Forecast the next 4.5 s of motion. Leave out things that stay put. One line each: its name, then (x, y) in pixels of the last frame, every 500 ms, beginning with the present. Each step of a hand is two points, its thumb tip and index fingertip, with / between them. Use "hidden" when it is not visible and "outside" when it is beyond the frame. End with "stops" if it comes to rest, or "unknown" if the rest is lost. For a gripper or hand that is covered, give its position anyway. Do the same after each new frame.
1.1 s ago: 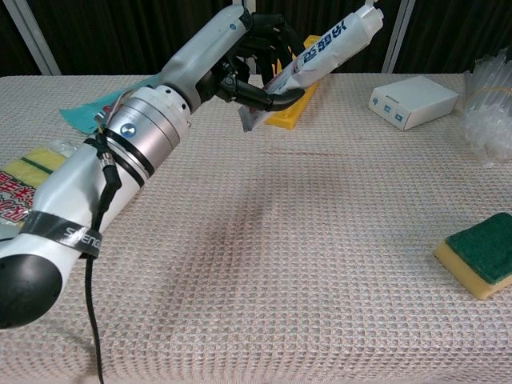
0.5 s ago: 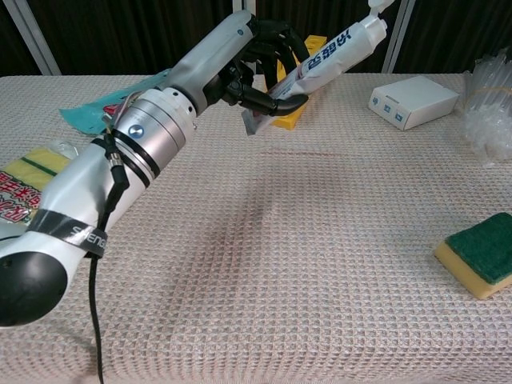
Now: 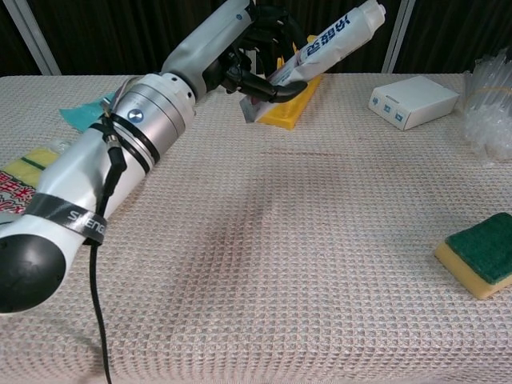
white toothpaste tube: (314, 58) (308, 44) (301, 34) (296, 27) (290, 27) (279, 32) (250, 41) (235, 79) (257, 165) (262, 167)
left robot hand: (306, 84)/(306, 48) (302, 70)/(299, 33) (298, 57)/(293, 21) (295, 49)/(288, 13) (295, 47)/(286, 10) (295, 43)/(283, 8) (286, 36)/(269, 6) (253, 86)/(241, 31) (223, 118)/(224, 41) outside

